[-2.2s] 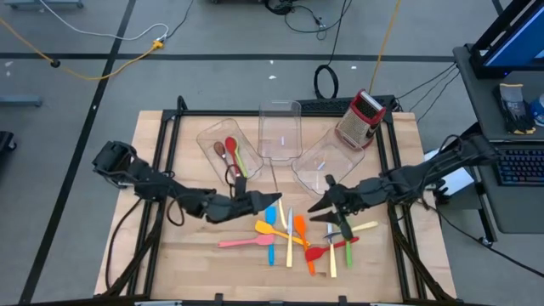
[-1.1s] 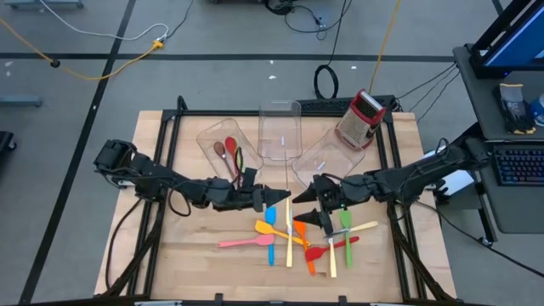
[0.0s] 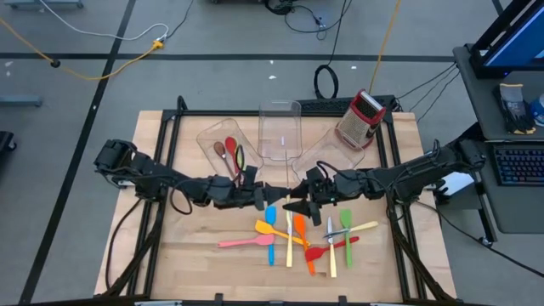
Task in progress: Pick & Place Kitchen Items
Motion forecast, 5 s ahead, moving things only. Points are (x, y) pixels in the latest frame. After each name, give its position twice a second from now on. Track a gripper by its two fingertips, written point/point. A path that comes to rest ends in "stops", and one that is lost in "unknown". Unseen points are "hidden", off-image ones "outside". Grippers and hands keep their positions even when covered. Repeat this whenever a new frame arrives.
cream-handled knife: (288, 187) (289, 186) (289, 185) (290, 184) (292, 184) (305, 174) (319, 165) (328, 156) (330, 152) (332, 153) (334, 161)
robot's left gripper: (291, 190)/(292, 190) (292, 189)/(292, 190) (292, 190)/(293, 192) (292, 191)/(294, 195) (283, 182)/(284, 188) (276, 186)/(278, 194) (271, 178)/(278, 188) (273, 165)/(279, 174) (270, 153)/(277, 161) stops
robot's right gripper: (283, 206)/(283, 196) (283, 200)/(283, 198) (283, 199)/(283, 197) (284, 201)/(285, 198) (289, 197)/(289, 195) (313, 162)/(315, 161) (326, 160)/(329, 160) (326, 158)/(328, 158) (327, 151)/(329, 149) (328, 149)/(329, 146) (333, 152)/(333, 149)

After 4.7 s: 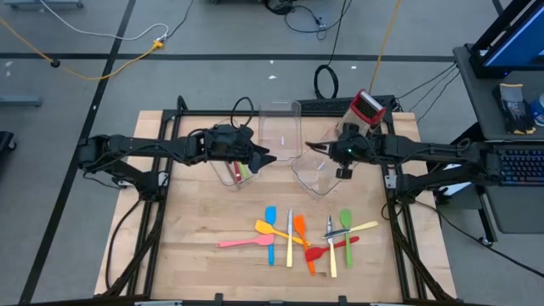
cream-handled knife: (333, 156) (334, 164) (331, 166) (329, 167) (328, 168) stops
robot's right gripper: (331, 150)/(332, 147) (332, 155)/(331, 152) (333, 158)/(331, 155) (333, 160)/(331, 157) (332, 161)/(330, 158) (331, 163)/(329, 160) (331, 163)/(329, 160) (332, 165)/(327, 158) (331, 156)/(326, 149) (332, 165)/(329, 158) (338, 202)/(335, 193)

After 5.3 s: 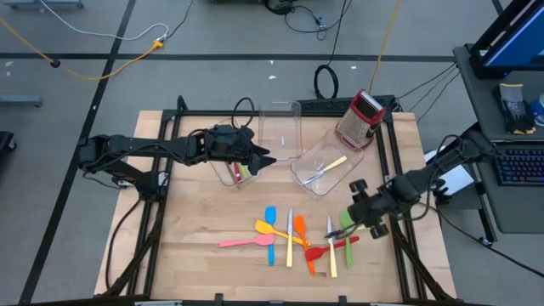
cream-handled knife: (351, 230) (351, 230) (351, 230) (351, 230) (351, 230) (352, 230) (356, 226) (353, 212) (344, 191) (332, 167) (331, 165)
robot's right gripper: (357, 220)/(353, 210) (369, 224)/(364, 215) (367, 228)/(363, 219) (364, 233)/(359, 224) (364, 231)/(361, 222) (365, 227)/(363, 223) (371, 223)/(370, 220) (364, 216)/(363, 213) (352, 179)/(351, 177) (339, 158)/(337, 155) (335, 155)/(333, 153)

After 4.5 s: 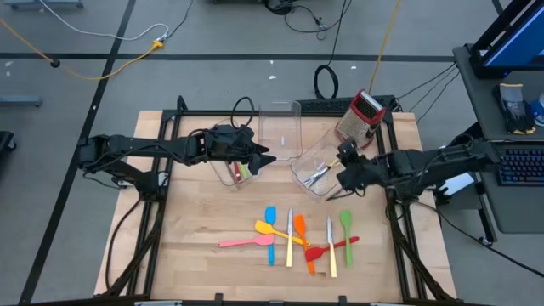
cream-handled knife: (332, 167) (331, 165) (330, 163) (329, 166) (325, 166) (319, 163) stops
robot's left gripper: (269, 149)/(276, 158) (269, 149)/(276, 158) (268, 147)/(276, 155) (268, 147)/(276, 155) (268, 147)/(276, 155) (268, 147)/(276, 156) (268, 148)/(275, 156) (268, 148)/(275, 158) (272, 156)/(277, 171) (268, 167)/(271, 182) (245, 174)/(247, 190)
robot's right gripper: (339, 158)/(337, 155) (335, 155)/(333, 153) (335, 158)/(333, 155) (335, 165)/(333, 162) (333, 165)/(330, 162) (333, 164)/(329, 157) (332, 159)/(328, 151) (330, 171)/(328, 164) (329, 184)/(329, 183) (335, 206)/(335, 206) (338, 235)/(338, 235)

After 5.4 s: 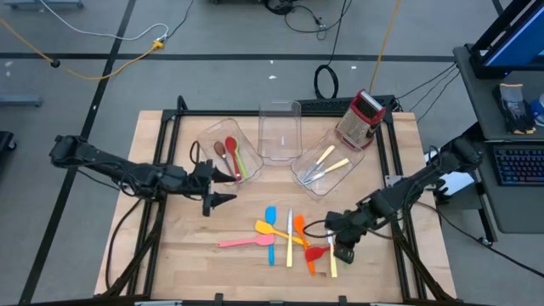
robot's right gripper: (336, 250)/(336, 250) (343, 261)/(343, 261) (343, 259)/(346, 257) (336, 257)/(345, 252) (329, 261)/(339, 257) (328, 262)/(338, 258) stops

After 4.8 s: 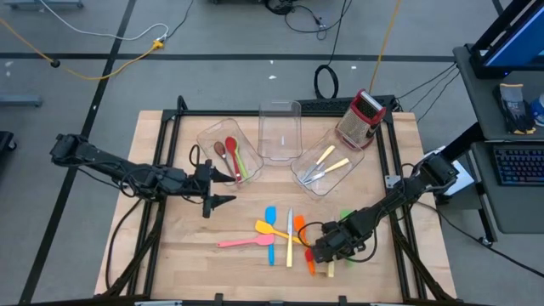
cream-handled knife: (332, 247) (328, 248) (333, 249) (332, 242) (326, 229) (320, 207) (326, 179) (333, 157) (335, 155) (330, 164) (326, 168)
robot's right gripper: (327, 262)/(337, 260) (328, 261)/(332, 261) (333, 263)/(336, 263) (335, 258)/(338, 257) (327, 245)/(329, 244) (319, 222)/(320, 220) (326, 191)/(327, 188) (331, 158)/(332, 154) (334, 151)/(334, 148) (334, 158)/(333, 155) (335, 166)/(333, 163)

